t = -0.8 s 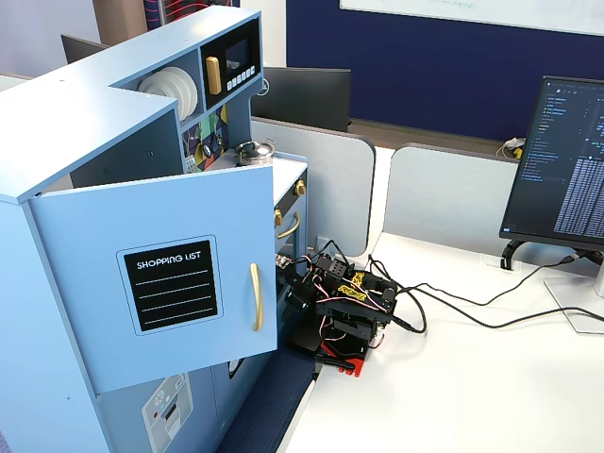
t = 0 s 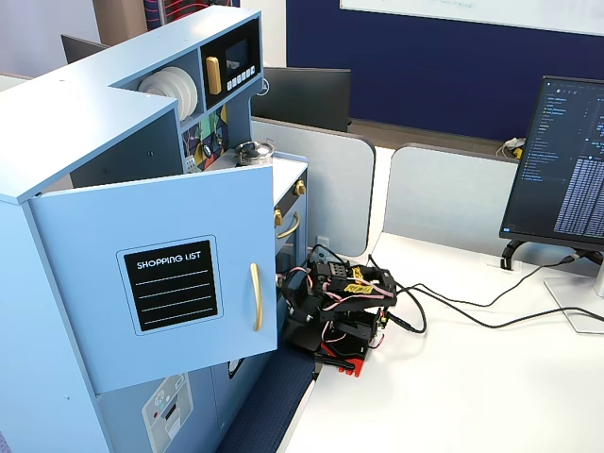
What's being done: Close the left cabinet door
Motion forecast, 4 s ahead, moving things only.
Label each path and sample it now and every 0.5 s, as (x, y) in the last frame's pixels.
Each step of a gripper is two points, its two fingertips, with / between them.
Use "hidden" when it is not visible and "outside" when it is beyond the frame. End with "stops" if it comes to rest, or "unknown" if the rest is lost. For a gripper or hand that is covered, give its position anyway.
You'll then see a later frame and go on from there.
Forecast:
light blue cabinet door with shopping list: (167, 276) (167, 276) (167, 276) (166, 275) (161, 266) (138, 250) (126, 243) stops
black robot gripper: (279, 340)/(286, 347) (289, 355)/(299, 362) (298, 370)/(313, 376) (278, 382)/(293, 388) (241, 359)/(253, 370) (199, 303)/(205, 315) (206, 285)/(210, 296) (255, 303)/(262, 312) (280, 314)/(286, 321)

